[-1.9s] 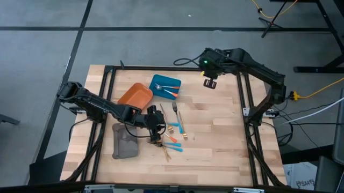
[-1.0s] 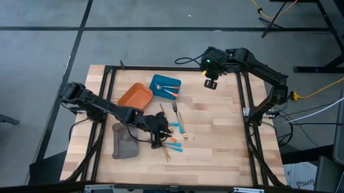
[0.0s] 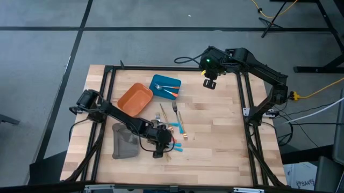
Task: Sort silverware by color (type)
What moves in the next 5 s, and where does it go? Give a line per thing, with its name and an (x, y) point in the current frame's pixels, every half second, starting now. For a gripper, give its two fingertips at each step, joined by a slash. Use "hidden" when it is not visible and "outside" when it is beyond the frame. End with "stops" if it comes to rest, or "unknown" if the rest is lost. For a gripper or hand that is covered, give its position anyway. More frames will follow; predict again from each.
blue-handled fork: (164, 145) (164, 145) (164, 146) (165, 145) (167, 144) (164, 132) (151, 109) (138, 105) (132, 103) stops
robot's left gripper: (169, 146)/(169, 148) (169, 145)/(169, 147) (167, 146)/(167, 149) (167, 146)/(167, 147) (169, 147)/(169, 147) (171, 134)/(171, 135) (152, 107)/(152, 107) (137, 101)/(137, 101) stops
robot's right gripper: (206, 73)/(207, 70) (206, 73)/(207, 70) (205, 73)/(207, 70) (205, 72)/(206, 69) (206, 73)/(207, 70) (218, 72)/(219, 68) (221, 72)/(223, 69) (201, 94)/(202, 91) (196, 96)/(196, 93) stops

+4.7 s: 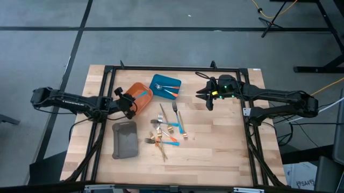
robot's left gripper: (135, 99)/(136, 99) (136, 100)/(137, 101) (139, 99)/(139, 100) (133, 100)/(133, 100) (132, 99)/(133, 100) (134, 97)/(135, 99) (142, 95)/(143, 97) (149, 93)/(150, 95) (155, 97)/(155, 100) (169, 122)/(169, 125) (169, 136)/(168, 139)

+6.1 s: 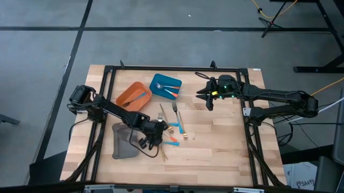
gold fork: (161, 145) (161, 145) (161, 145) (162, 145) (164, 143) (163, 142) (151, 142) (139, 143) (132, 142) stops
robot's left gripper: (162, 140)/(161, 142) (162, 140)/(161, 141) (162, 140)/(161, 142) (160, 140)/(159, 141) (161, 141)/(161, 141) (165, 138)/(165, 139) (149, 137)/(149, 137) (137, 140)/(137, 140) (129, 140)/(129, 140) (130, 140)/(129, 140) (131, 138)/(130, 138)

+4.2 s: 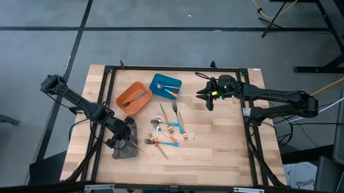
robot's left gripper: (130, 140)/(129, 140) (130, 139)/(130, 140) (131, 137)/(130, 138) (130, 133)/(130, 134) (130, 133)/(130, 134) (133, 134)/(133, 135) (145, 124)/(145, 125) (146, 119)/(146, 120) stops
robot's right gripper: (196, 96)/(197, 93) (196, 96)/(197, 93) (196, 96)/(197, 93) (196, 96)/(197, 93) (196, 96)/(197, 93) (196, 96)/(197, 93) (196, 96)/(197, 94) (194, 104)/(194, 101) (192, 113)/(191, 110) (183, 118)/(181, 115) (182, 122)/(179, 120)

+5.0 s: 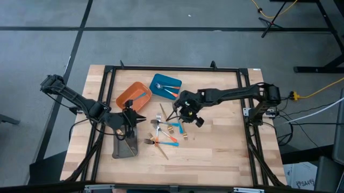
gold fork: (183, 126) (183, 126) (183, 126) (183, 126) (183, 126) (183, 126) (185, 126) (185, 126) (172, 118) (161, 105) (159, 104)
robot's left gripper: (146, 118)/(146, 119) (146, 118)/(146, 119) (146, 118)/(146, 119) (146, 118)/(146, 119) (146, 118)/(147, 119) (146, 118)/(146, 119) (146, 118)/(146, 119) (146, 118)/(147, 119) (146, 120)/(146, 121) (147, 122)/(148, 123) (150, 108)/(150, 108)
robot's right gripper: (182, 122)/(179, 120) (182, 124)/(180, 123) (183, 125)/(180, 124) (184, 125)/(181, 123) (185, 125)/(182, 124) (186, 125)/(186, 125) (188, 126)/(188, 126) (187, 125)/(187, 125) (172, 120)/(172, 120) (159, 105)/(159, 105) (157, 102)/(157, 102)

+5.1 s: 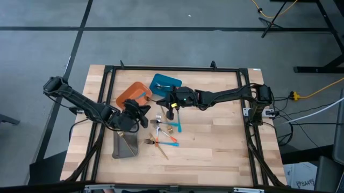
gold fork: (159, 103) (157, 100) (157, 100) (157, 101) (157, 101) (158, 103) (158, 103) (158, 103) (154, 109) (144, 123) (136, 135)
robot's left gripper: (150, 106)/(151, 107) (152, 108)/(152, 108) (153, 110)/(154, 111) (155, 106)/(157, 108) (156, 104)/(158, 107) (155, 101)/(157, 103) (153, 99)/(156, 100) (154, 99)/(156, 99) (155, 100)/(156, 101) (153, 111)/(153, 111) (133, 144)/(133, 144)
robot's right gripper: (157, 102)/(157, 102) (154, 99)/(154, 99) (155, 99)/(155, 99) (154, 99)/(154, 99) (155, 100)/(155, 100) (158, 103)/(158, 103) (157, 103)/(157, 103) (157, 102)/(157, 102) (157, 103)/(157, 102) (163, 104)/(164, 100) (168, 104)/(169, 100)

